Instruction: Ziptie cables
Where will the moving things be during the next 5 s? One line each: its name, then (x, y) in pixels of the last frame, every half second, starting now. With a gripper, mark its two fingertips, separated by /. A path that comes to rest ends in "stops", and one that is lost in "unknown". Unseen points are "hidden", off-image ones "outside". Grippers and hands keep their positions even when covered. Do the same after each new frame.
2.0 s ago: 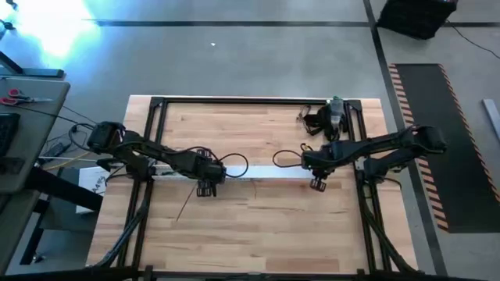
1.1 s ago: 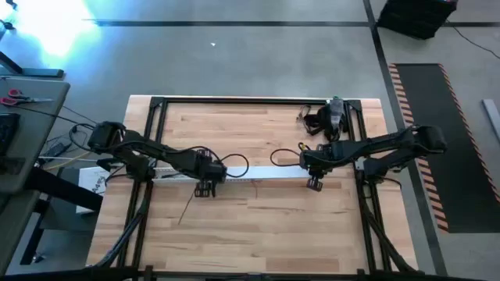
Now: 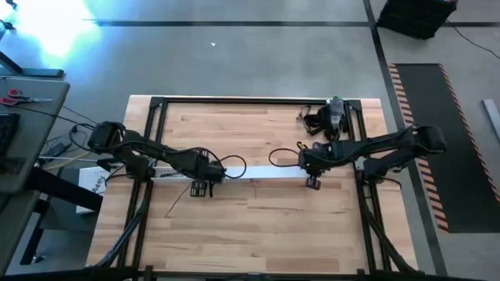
black zip tie: (180, 197) (179, 197) (179, 197) (180, 197) (180, 197) (180, 197) (171, 194) (168, 193) (169, 192) (172, 192) (175, 193)

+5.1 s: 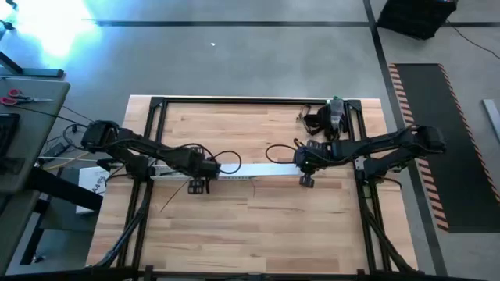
white slotted cable duct: (229, 171) (229, 171) (229, 170) (227, 170) (229, 170) (240, 171) (243, 172) (241, 172) stops
black zip tie: (176, 193) (176, 193) (177, 193) (172, 189) (176, 186) (185, 187) (187, 188) (189, 187) stops
red zip tie: (254, 187) (254, 187) (255, 185) (254, 183) (257, 183) (268, 185) (272, 186) (270, 186) stops
right gripper: (303, 173)/(305, 164) (303, 173)/(305, 164) (302, 170)/(305, 161) (298, 173)/(300, 162) (301, 171)/(302, 162) (311, 172)/(312, 163) (314, 173)/(315, 164) (312, 173)/(314, 163) stops

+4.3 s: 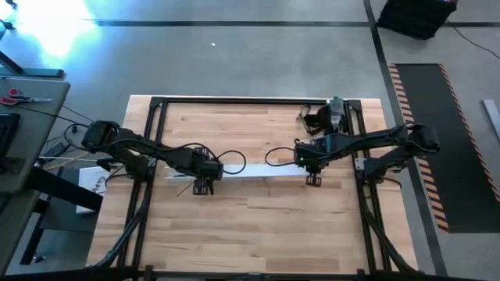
white slotted cable duct: (239, 171) (239, 170) (237, 170) (236, 170) (236, 170) (236, 170) (234, 169) (231, 169) (228, 169) (234, 169) (242, 170)
black zip tie: (191, 185) (189, 183) (188, 186) (188, 193) (184, 191) (184, 190) (184, 190) (182, 189) (179, 187) (185, 188) (192, 189)
red zip tie: (268, 186) (268, 185) (266, 183) (266, 183) (266, 183) (265, 183) (263, 183) (260, 183) (258, 183) (264, 183) (273, 184)
right gripper: (309, 173)/(311, 163) (309, 172)/(311, 163) (309, 172)/(310, 162) (308, 172)/(310, 162) (306, 171)/(308, 161) (306, 169)/(308, 160) (306, 168)/(309, 159) (305, 168)/(307, 159) (305, 168)/(307, 159) (311, 167)/(313, 159) (318, 168)/(321, 160)

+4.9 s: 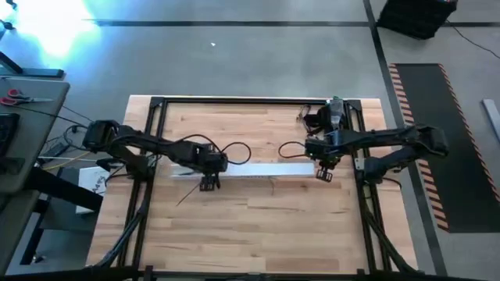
right gripper: (319, 167)/(321, 159) (317, 171)/(319, 163) (316, 173)/(318, 166) (309, 172)/(312, 165) stops

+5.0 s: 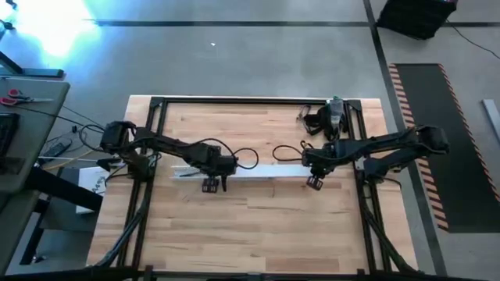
white slotted cable duct: (244, 172) (243, 172) (242, 172) (241, 172) (242, 172) (244, 172) (246, 173) (248, 173) (250, 174) stops
black zip tie: (198, 183) (194, 185) (190, 187) (186, 189) (188, 189) (190, 190) (191, 190) (194, 189) (197, 188) stops
red zip tie: (273, 187) (273, 187) (272, 186) (271, 186) (273, 186) (275, 186) (277, 187) (280, 187) (282, 187) stops

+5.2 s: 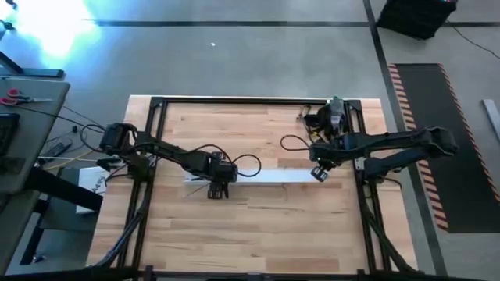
white slotted cable duct: (255, 176) (254, 175) (253, 174) (248, 174) (241, 173) (243, 171) (245, 172) (246, 173) (248, 173) stops
black zip tie: (201, 187) (200, 187) (199, 187) (193, 190) (191, 190) (192, 192) (192, 194) (190, 191) (191, 189) stops
red zip tie: (286, 190) (285, 189) (283, 188) (280, 188) (274, 187) (276, 183) (277, 185) (276, 186) (278, 187) (280, 187) (282, 187)
left gripper: (216, 183)/(217, 169) (216, 182)/(217, 169) (215, 181)/(216, 168) (213, 181)/(214, 167) (209, 181)/(209, 169) (211, 181)/(211, 169) (210, 180)/(210, 169) (206, 181)/(207, 168) (207, 181)/(208, 167) (209, 181)/(210, 167) (211, 181)/(212, 166)

